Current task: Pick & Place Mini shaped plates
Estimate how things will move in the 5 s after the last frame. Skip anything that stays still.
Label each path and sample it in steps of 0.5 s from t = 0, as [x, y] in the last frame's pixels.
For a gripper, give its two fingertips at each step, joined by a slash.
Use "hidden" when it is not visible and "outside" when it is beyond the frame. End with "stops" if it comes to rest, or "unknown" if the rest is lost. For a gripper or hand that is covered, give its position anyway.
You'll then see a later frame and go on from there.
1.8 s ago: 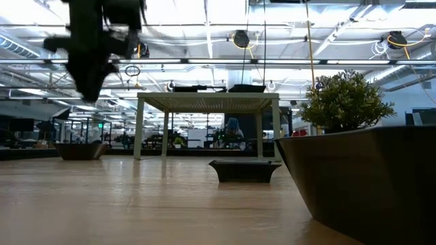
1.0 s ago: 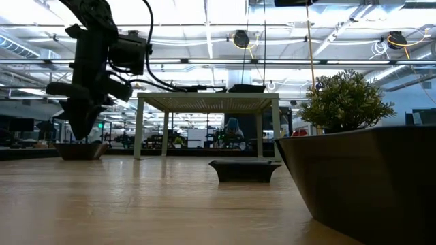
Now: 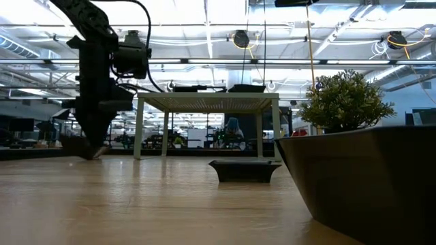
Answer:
black hexagonal plate: [84, 147] [92, 148] [97, 151] [99, 153] [112, 153] [134, 154] [157, 154] [158, 154] [158, 154] [158, 154] [184, 154]
robot's left gripper: [92, 145]/[97, 146] [88, 151]/[95, 152] [92, 147]/[97, 142] [118, 138]/[119, 133] [111, 148]/[113, 147] [118, 164]/[119, 164] [165, 142]/[165, 142] [187, 103]/[187, 101] [133, 95]/[139, 83] [85, 141]/[98, 136] [132, 166]/[145, 158]

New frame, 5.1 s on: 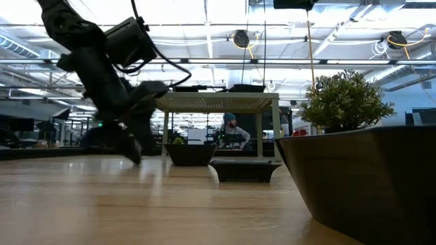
black hexagonal plate: [191, 154] [200, 154] [205, 154] [205, 154] [204, 155] [213, 148] [225, 55] [243, 44] [249, 68] [247, 73] [247, 84]
robot's left gripper: [141, 165]/[154, 157] [157, 134]/[167, 119] [148, 23]/outside outside stops
robot's right gripper: [275, 6]/[276, 9] [261, 30]/[261, 34] [239, 89]/[235, 89] [221, 135]/[216, 132] [216, 162]/[212, 157] [215, 158]/[215, 158] [218, 49]/[218, 49] [244, 45]/[244, 45] [253, 69]/[253, 69] [248, 73]/[248, 73] [248, 72]/[247, 71]

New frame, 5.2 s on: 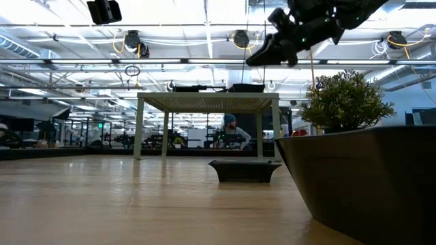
black angular plate: [375, 182] [375, 182] [375, 182] [375, 182] [375, 182] [375, 182] [375, 182] [375, 182] [378, 166] [380, 127] [335, 80]
robot's right gripper: [248, 67]/[247, 65] [283, 58]/[282, 62] [342, 72]/[337, 82] [365, 90]/[355, 110] [296, 128]/[289, 141] [271, 129]/[264, 139] [396, 50]/[369, 92] [395, 98]/[355, 125] [385, 151]/[343, 170] [367, 174]/[358, 177] [316, 61]/[316, 61]

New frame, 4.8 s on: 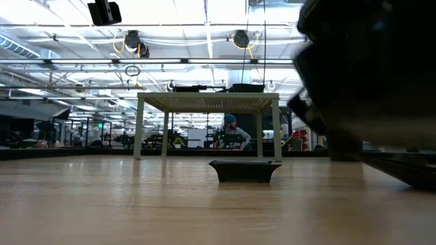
black angular plate: [381, 100] [243, 40] [241, 51] [241, 71] [245, 76] [244, 83] [244, 88] stops
robot's left gripper: outside outside outside outside outside outside outside [163, 6]/outside [198, 58]/[201, 38] [238, 114]/[240, 109] [239, 157]/[242, 158]
robot's right gripper: [352, 117]/[351, 118] [252, 52]/[252, 52] [255, 54]/[255, 54] [256, 76]/[256, 76] [259, 81]/[259, 81] [258, 80]/[260, 82] [252, 69]/[257, 73] [257, 33]/[261, 38] [268, 28]/[270, 34] [310, 9]/[308, 17] outside/[321, 6]

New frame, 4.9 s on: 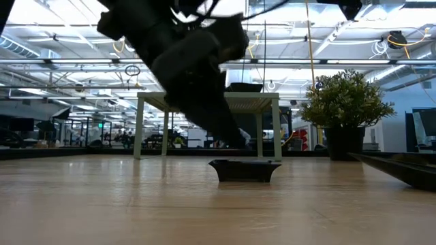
black flared square plate: [245, 171] [255, 170] [266, 72] [231, 52] [196, 71] [192, 84] [191, 85] stops
robot's left gripper: [241, 144]/[245, 143] [236, 170]/[238, 170] [270, 72]/[270, 72] [210, 28]/[210, 28] [191, 70]/[191, 70] [185, 81]/[186, 80] [184, 82]/[185, 82] [183, 83]/[184, 83] [182, 86]/[186, 84] [187, 65]/[195, 60] outside
robot's right gripper: outside/[320, 3] [325, 1]/[322, 9] [328, 6]/[324, 15] [326, 4]/[323, 12] outside/[320, 7] [321, 4]/[319, 11] [321, 5]/[319, 12] [321, 5]/[319, 12] [321, 4]/[319, 12] [321, 5]/[319, 12] [361, 74]/[359, 78]

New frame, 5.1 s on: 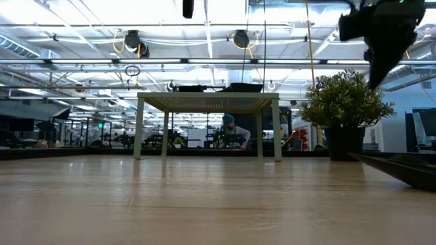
small black rounded plate: [410, 163] [410, 163] [410, 163] [392, 148] [373, 133] [298, 62] [244, 44] [215, 56] [218, 68] [217, 73] [217, 80]
robot's right gripper: [373, 87]/[372, 91] [377, 121]/[384, 121] [387, 171]/[401, 173] [383, 174]/[392, 175] [364, 137]/[364, 137] [288, 33]/[288, 33] [232, 31]/[232, 31] [211, 53]/[211, 53] [213, 66]/[213, 66] [213, 73]/[213, 73] [213, 80]/[213, 80]

